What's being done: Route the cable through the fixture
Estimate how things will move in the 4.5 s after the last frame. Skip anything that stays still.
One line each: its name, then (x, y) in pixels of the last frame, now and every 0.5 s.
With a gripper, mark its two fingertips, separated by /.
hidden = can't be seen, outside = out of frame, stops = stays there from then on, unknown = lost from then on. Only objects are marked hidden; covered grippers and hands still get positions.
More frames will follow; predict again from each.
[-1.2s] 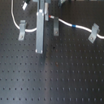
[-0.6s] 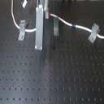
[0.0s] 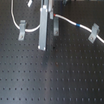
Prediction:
white cable with colored bands: (55, 15) (54, 13) (54, 14) (53, 15) (53, 16) (53, 18) (51, 19) (51, 20) (52, 21) (52, 21)
robot gripper: (52, 19)/(52, 15) (51, 17)/(51, 13) (51, 17)/(51, 14) (50, 18)/(50, 14) (49, 19)/(50, 15) (49, 21)/(49, 17) (47, 21)/(47, 18) (47, 23)/(47, 19) (47, 24)/(48, 20) (48, 25)/(48, 21)

